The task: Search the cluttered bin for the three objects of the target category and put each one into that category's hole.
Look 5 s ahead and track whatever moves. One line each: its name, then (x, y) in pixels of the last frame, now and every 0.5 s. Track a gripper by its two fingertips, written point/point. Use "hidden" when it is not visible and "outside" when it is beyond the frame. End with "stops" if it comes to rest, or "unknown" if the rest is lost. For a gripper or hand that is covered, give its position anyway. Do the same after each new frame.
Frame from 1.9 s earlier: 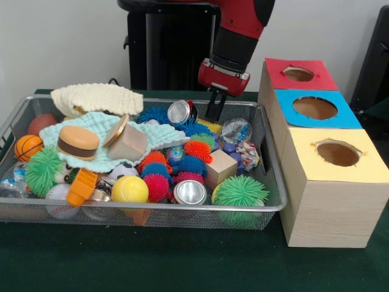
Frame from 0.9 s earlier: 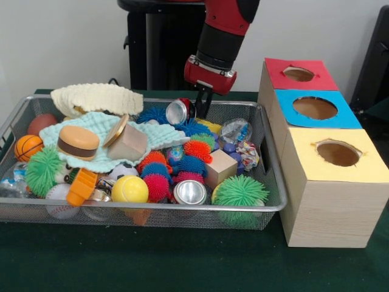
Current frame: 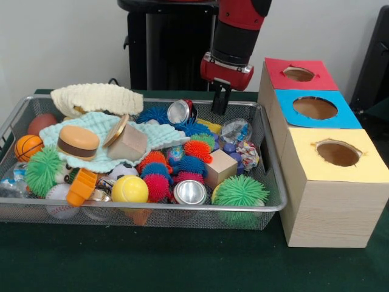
crushed clear plastic bottle: (236, 132) (236, 132) (236, 132) (236, 132) (236, 132) (236, 132) (236, 132) (236, 132) (233, 138) stops
gripper: (214, 113)/(214, 113) (222, 105)/(222, 105) (227, 105)/(227, 105) (230, 108)/(230, 108) (230, 110)/(230, 110) (232, 111)/(232, 111) (243, 115)/(225, 109) (242, 115)/(225, 110) (232, 135)/(215, 129) (237, 131)/(220, 126) (244, 118)/(226, 113)

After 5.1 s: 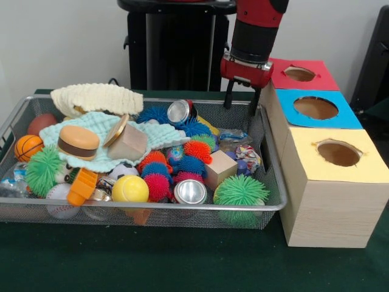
gripper: (244, 114)/(227, 108) (247, 100)/(229, 96) (245, 99)/(228, 94) (245, 99)/(228, 95) (245, 100)/(228, 95) (245, 100)/(228, 95) (245, 100)/(228, 94) (245, 100)/(228, 94) (244, 102)/(226, 96) (247, 95)/(228, 88) (233, 119)/(214, 111)

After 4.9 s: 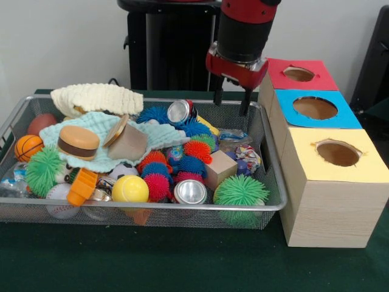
gripper: (232, 125)/(213, 117) (232, 141)/(213, 133) (220, 140)/(220, 140) (214, 145)/(214, 145) (204, 153)/(201, 152) (222, 161)/(202, 152) (227, 162)/(207, 154) (222, 169)/(202, 161) (208, 199)/(188, 191) (227, 182)/(207, 174) (251, 148)/(231, 142)

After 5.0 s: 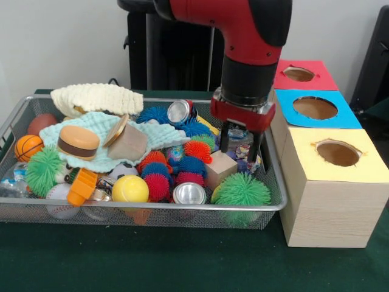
gripper: (243, 159)/(223, 152) (253, 142)/(233, 136) (253, 134)/(234, 128) (251, 129)/(232, 123) (250, 121)/(232, 115) (248, 120)/(230, 114) (244, 125)/(227, 119) (232, 144)/(223, 140) (225, 143)/(225, 143) stops

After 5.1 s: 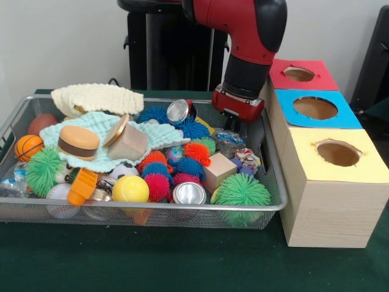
gripper: (224, 143)/(224, 143) (226, 143)/(211, 136) (227, 145)/(212, 138) (233, 142)/(218, 135) (242, 132)/(226, 126) (242, 125)/(226, 119) (242, 125)/(226, 119) (242, 125)/(226, 119) (243, 123)/(227, 117) (240, 124)/(225, 118) (232, 136)/(218, 130)

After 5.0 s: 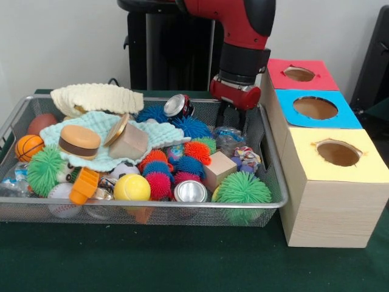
crushed clear plastic bottle: (229, 140) (229, 140) (230, 140) (230, 140) (230, 140) (230, 140) (230, 140) (230, 140) (231, 138) (233, 133) (233, 133)
gripper: (232, 136)/(218, 129) (229, 139)/(216, 132) (235, 134)/(221, 127) (244, 115)/(230, 107) (245, 97)/(231, 89) (235, 109)/(220, 100) (228, 120)/(213, 111) (233, 123)/(218, 114) (231, 131)/(217, 122) (224, 142)/(210, 133) (223, 143)/(209, 134)

